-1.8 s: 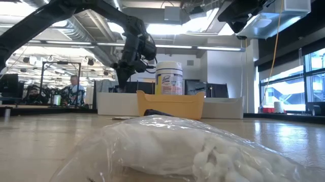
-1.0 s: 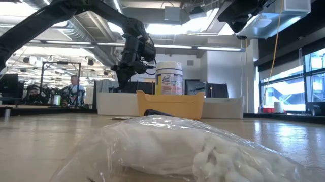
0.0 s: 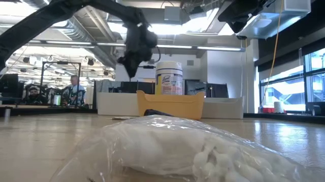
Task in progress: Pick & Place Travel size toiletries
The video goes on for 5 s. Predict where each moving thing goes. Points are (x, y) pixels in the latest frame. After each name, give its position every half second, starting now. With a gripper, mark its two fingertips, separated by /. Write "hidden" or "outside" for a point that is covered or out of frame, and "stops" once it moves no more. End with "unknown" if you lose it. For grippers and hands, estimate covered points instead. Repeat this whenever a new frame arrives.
robot's left gripper: (130, 78)/(132, 77) (143, 45)/(145, 43) (155, 10)/(155, 8) (163, 4)/(163, 3) (137, 18)/(137, 17) (122, 57)/(122, 56) (115, 77)/(116, 76) (115, 80)/(115, 79) (113, 89)/(113, 90) (113, 106)/(112, 109) (116, 109)/(112, 116)
robot's right gripper: (219, 20)/(219, 20) (220, 22)/(220, 22) (220, 22)/(220, 22) (218, 25)/(218, 26) (217, 28)/(217, 29) (216, 33)/(216, 33) (226, 33)/(226, 34) (245, 29)/(245, 30) stops

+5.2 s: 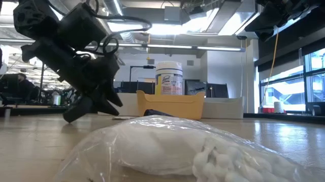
flat white packet: (125, 118) (125, 118) (125, 118) (125, 118) (126, 118) (126, 118) (126, 118) (130, 99) (134, 75) (152, 49) (167, 44)
robot's left gripper: (120, 109)/(116, 117) (118, 105)/(116, 113) (122, 107)/(123, 108) (123, 110)/(129, 110) (124, 114)/(129, 113) (121, 121)/(126, 122) (121, 122)/(122, 122) (113, 116)/(113, 116) (128, 76)/(128, 76) (156, 33)/(156, 33) (165, 43)/(165, 43)

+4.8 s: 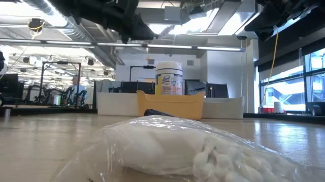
flat white packet: (162, 34) (174, 60) (176, 88) (173, 100) hidden hidden hidden hidden hidden hidden hidden
robot's left gripper: (158, 37)/(158, 37) (171, 62)/(171, 62) (171, 90)/(171, 90) (167, 104)/(167, 104) (166, 102)/(167, 103) (176, 84)/(177, 85) (162, 50)/(162, 48) (129, 24)/(128, 20) (102, 18)/(99, 14) (91, 26)/(87, 23) (91, 26)/(87, 23)
robot's right gripper: (244, 29)/(244, 30) (244, 29)/(244, 30) (244, 29)/(244, 30) (244, 29)/(244, 30) (244, 29)/(244, 30) (244, 29)/(244, 30) (244, 29)/(244, 30) (243, 28)/(243, 29) (227, 15)/(227, 16) outside outside

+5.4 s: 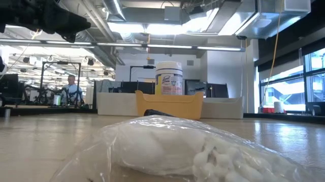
clear bag of cotton swabs: (183, 154) (183, 154) (183, 154) (197, 147) (206, 145) (222, 137) (215, 77) (209, 32) (209, 52) (212, 71) (217, 89)
robot's right gripper: outside (231, 29)/(204, 33) (236, 112)/(195, 101) (222, 149)/(193, 133) (214, 144)/(212, 143) (210, 123)/(210, 123) (211, 53)/(211, 53) (217, 24)/(217, 24) (215, 46)/(215, 46) (227, 67)/(227, 67) (230, 86)/(230, 86)

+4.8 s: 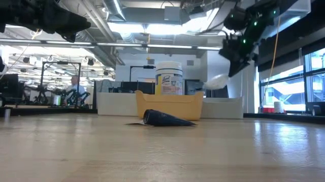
clear bag of cotton swabs: (216, 83) (218, 98) (216, 104) stops
robot's right gripper: (229, 77)/(229, 77) (232, 97)/(232, 97) (231, 100)/(234, 100) (214, 85)/(221, 86) (209, 65)/(212, 67) (204, 46)/(205, 47) (198, 20)/(197, 20) (199, 37)/(196, 39) (186, 74)/(179, 73) (177, 87)/(173, 87) (169, 96)/(165, 97)

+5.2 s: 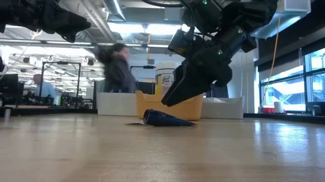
dark blue tube: (167, 119) (167, 120) (170, 120) (179, 121) (188, 122) (189, 122) (189, 122) (189, 122) (191, 122) (196, 123) (206, 123)
robot's right gripper: (166, 103)/(163, 102) (164, 109)/(162, 106) (162, 122)/(159, 118) (181, 135)/(177, 131) (180, 111)/(175, 110) (157, 92)/(156, 93) (162, 102)/(161, 101) (166, 129)/(164, 124) (167, 129)/(166, 126) (169, 128)/(168, 126) (171, 95)/(171, 96)

